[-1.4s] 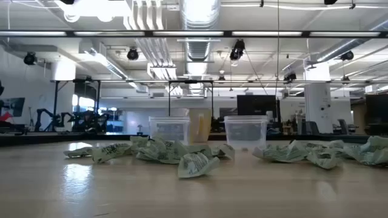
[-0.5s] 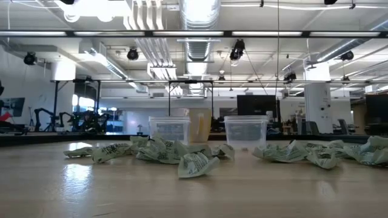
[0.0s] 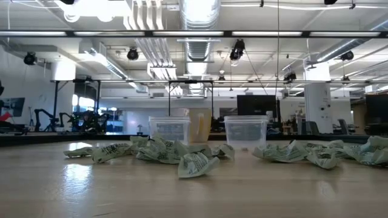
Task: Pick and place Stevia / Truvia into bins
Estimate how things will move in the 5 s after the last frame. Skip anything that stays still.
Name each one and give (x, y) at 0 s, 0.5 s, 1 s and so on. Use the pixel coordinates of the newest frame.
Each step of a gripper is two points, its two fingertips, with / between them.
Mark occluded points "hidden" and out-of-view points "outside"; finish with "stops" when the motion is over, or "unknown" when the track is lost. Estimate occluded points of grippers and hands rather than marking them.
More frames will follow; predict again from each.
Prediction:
robot's left gripper: outside outside outside outside outside outside outside outside (145, 12)/(145, 12) (149, 44)/(149, 44) (149, 70)/(149, 70)
robot's right gripper: outside outside outside outside outside outside (277, 2)/(276, 2) (276, 1)/(275, 2) (289, 3)/(288, 3) (284, 17)/(283, 18) (294, 16)/(293, 17)

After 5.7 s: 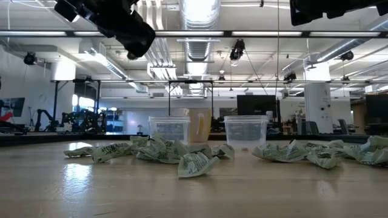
green sweetener packet: (81, 152) (81, 152) (81, 152) (81, 152) (81, 152) (81, 152) (81, 152) (81, 152) (81, 152) (81, 152) (89, 145)
robot's left gripper: (150, 39)/(150, 39) (149, 34)/(149, 34) (156, 45)/(156, 45) (145, 94)/(145, 94) (129, 76)/(128, 76) (119, 78)/(109, 80) (93, 109)/(84, 112) (96, 122)/(90, 124) (92, 134)/(86, 135) (94, 153)/(89, 155) (93, 153)/(91, 154)
robot's right gripper: (295, 4)/(294, 4) (295, 4)/(294, 4) (295, 4)/(294, 4) (295, 4)/(294, 4) (299, 5)/(297, 6) (322, 20)/(308, 28) (327, 53)/(317, 55) (324, 45)/(317, 46) stops

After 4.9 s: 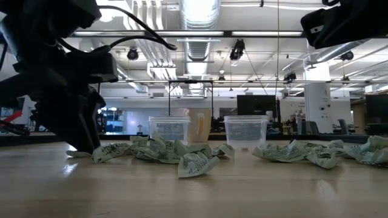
green sweetener packet: (83, 153) (115, 117) (146, 82) (164, 97) (172, 102) (172, 140) stops
robot's left gripper: (95, 154)/(90, 156) (103, 131)/(103, 131) (148, 75)/(148, 75) (165, 99)/(165, 99) (174, 105)/(174, 105) (173, 102)/(172, 104) (170, 88)/(170, 89) stops
robot's right gripper: (324, 45)/(317, 46) (322, 46)/(316, 47) (321, 46)/(315, 47) (321, 46)/(315, 47) (322, 47)/(316, 48) (327, 62)/(321, 63) (343, 108)/(338, 109) (340, 115)/(328, 117) (340, 134)/(328, 133) (341, 147)/(329, 145) (340, 151)/(331, 149)

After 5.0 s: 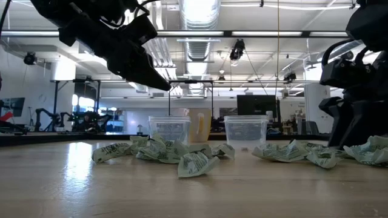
green sweetener packet: (340, 150) (341, 149) (339, 149) (309, 111) (276, 84) (253, 87) (242, 107) (242, 135) (243, 143) stops
robot's left gripper: (169, 88)/(168, 89) (169, 89)/(168, 90) (169, 89)/(168, 89) (169, 88)/(169, 89) (169, 88)/(169, 89) (169, 88)/(169, 89) (169, 88)/(169, 89) (169, 88)/(169, 89) (170, 85)/(168, 86) (154, 79)/(148, 81) (144, 75)/(137, 78)
robot's right gripper: (340, 151)/(331, 149) (341, 150)/(334, 149) (336, 147)/(336, 147) (306, 108)/(306, 108) (274, 78)/(274, 78) (251, 84)/(251, 84) (244, 109)/(244, 109) (244, 103)/(241, 103) (254, 90)/(249, 90) (281, 79)/(274, 79) (296, 72)/(292, 72)

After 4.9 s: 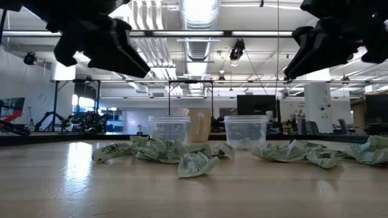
green sweetener packet: (140, 144) (140, 144) (140, 144) (140, 144) (141, 144) (142, 144) (142, 145) (155, 127) (168, 109) (170, 122) (167, 136)
robot's left gripper: (147, 71)/(144, 75) (149, 57)/(138, 56) (137, 84)/(132, 87) (135, 109)/(127, 113) (143, 127)/(136, 133) (144, 137)/(137, 143) (142, 139)/(138, 143) (139, 140)/(139, 140) (159, 100)/(159, 100) (166, 104)/(166, 104) (166, 100)/(166, 104)
robot's right gripper: (290, 76)/(286, 74) (332, 4)/(320, 7) (312, 81)/(308, 82) (309, 77)/(305, 78) (307, 74)/(303, 75) (307, 74)/(303, 75) (307, 74)/(303, 74) (306, 74)/(303, 74) (306, 73)/(302, 73) (304, 71)/(301, 72) (316, 79)/(312, 80)

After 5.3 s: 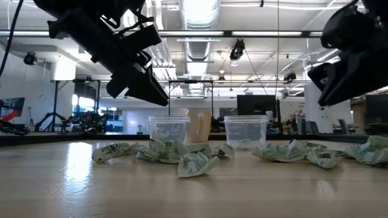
green sweetener packet: (313, 148) (313, 148) (313, 148) (312, 149) (309, 139) (281, 115) (254, 106) (246, 122) (242, 135) stops
robot's left gripper: (166, 99)/(166, 103) (166, 97)/(166, 101) (166, 93)/(166, 97) (166, 90)/(166, 94) (166, 90)/(166, 94) (166, 90)/(166, 94) (166, 90)/(166, 94) (163, 92)/(163, 96) (154, 97)/(150, 100) (136, 123)/(129, 126) (136, 142)/(133, 144)
robot's right gripper: (326, 103)/(322, 104) (322, 114)/(313, 115) (311, 139)/(302, 137) (311, 150)/(303, 148) (303, 138)/(303, 138) (276, 86)/(276, 86) (249, 102)/(249, 102) (248, 100)/(246, 99) (254, 95)/(251, 93) (275, 70)/(269, 70) (277, 71)/(270, 72)

